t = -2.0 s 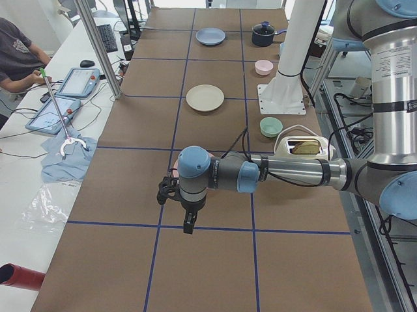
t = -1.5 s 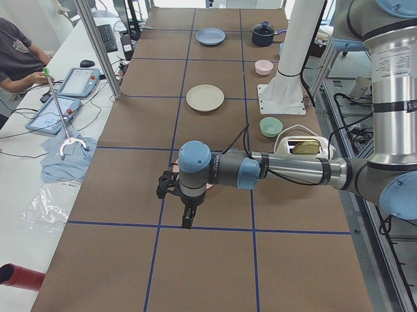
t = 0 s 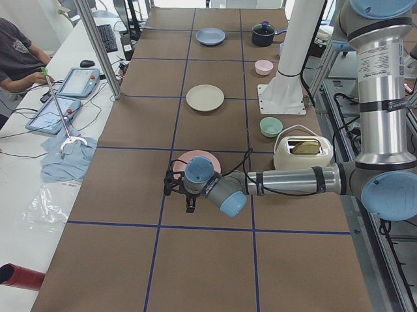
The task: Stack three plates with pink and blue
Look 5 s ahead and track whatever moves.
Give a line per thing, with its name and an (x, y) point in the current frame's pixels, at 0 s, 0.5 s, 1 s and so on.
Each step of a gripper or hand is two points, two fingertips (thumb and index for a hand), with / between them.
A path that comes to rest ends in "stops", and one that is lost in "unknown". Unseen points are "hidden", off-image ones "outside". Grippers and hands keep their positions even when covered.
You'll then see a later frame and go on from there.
pink plate: (197, 170) (197, 170) (197, 170) (199, 164) (201, 156) (202, 145) (193, 112) (197, 104) (200, 96) stops
human hand on the left: (43, 73)/(53, 80) (42, 73)/(52, 80) (42, 72)/(51, 80) (30, 58)/(36, 61) (15, 41)/(17, 39) (1, 26)/(1, 18) stops
robot's left gripper: (189, 206)/(191, 185) (199, 200)/(201, 181) (201, 198)/(203, 182) (202, 193)/(203, 189) (204, 186)/(204, 185) (198, 162)/(198, 161) (192, 128)/(192, 127) (199, 111)/(198, 110) (201, 108)/(201, 108) stops
robot's right gripper: (208, 7)/(210, 2) (208, 7)/(209, 2) (208, 7)/(209, 2) (208, 7)/(209, 2) (208, 7)/(209, 2) (207, 12)/(207, 6) (208, 19)/(207, 14) (212, 27)/(210, 22) (214, 30)/(213, 26) (214, 32)/(213, 29) (214, 31)/(213, 31)

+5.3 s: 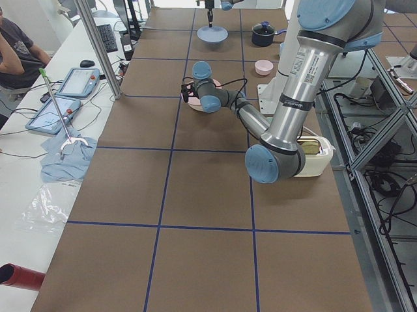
blue plate: (212, 34) (207, 29) (201, 30) (194, 38) (190, 49) (198, 77) (202, 86) (204, 92) (205, 94) stops
human hand on the left: (1, 22)/(1, 14) (5, 28)/(7, 22) (12, 39)/(16, 36) (24, 59)/(28, 59) (34, 75)/(38, 78) stops
robot's left gripper: (204, 106)/(204, 105) (209, 107)/(209, 107) (209, 108)/(209, 103) (199, 112)/(197, 98) (187, 121)/(188, 107) (182, 129)/(185, 115) (180, 131)/(183, 117) (180, 132)/(183, 118) (180, 134)/(183, 120) (173, 142)/(178, 127) (161, 169)/(171, 155)
robot's right gripper: (211, 28)/(211, 28) (207, 24)/(207, 24) (204, 21)/(204, 21) (197, 25)/(197, 25) (193, 43)/(193, 43) (201, 69)/(201, 68) (208, 79)/(208, 79) (207, 82)/(207, 81) (199, 77)/(201, 75) (190, 59)/(192, 54) (194, 41)/(194, 34)

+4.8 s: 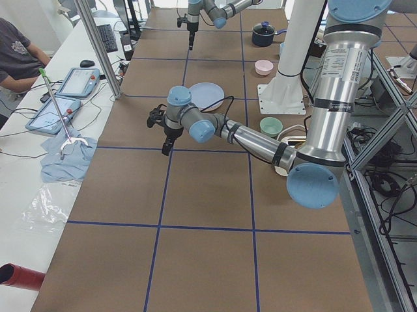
robot's left gripper: (166, 155)/(174, 140) (156, 189)/(170, 174) (162, 217)/(178, 200) (167, 231)/(181, 213) (178, 218)/(188, 197) (185, 226)/(193, 204) (187, 229)/(195, 207) (186, 228)/(193, 206) stops
robot's right gripper: (191, 50)/(192, 44) (200, 29)/(197, 23) (207, 17)/(204, 12) (208, 15)/(206, 10) (208, 7)/(208, 3) (211, 1)/outside (213, 0)/outside stops

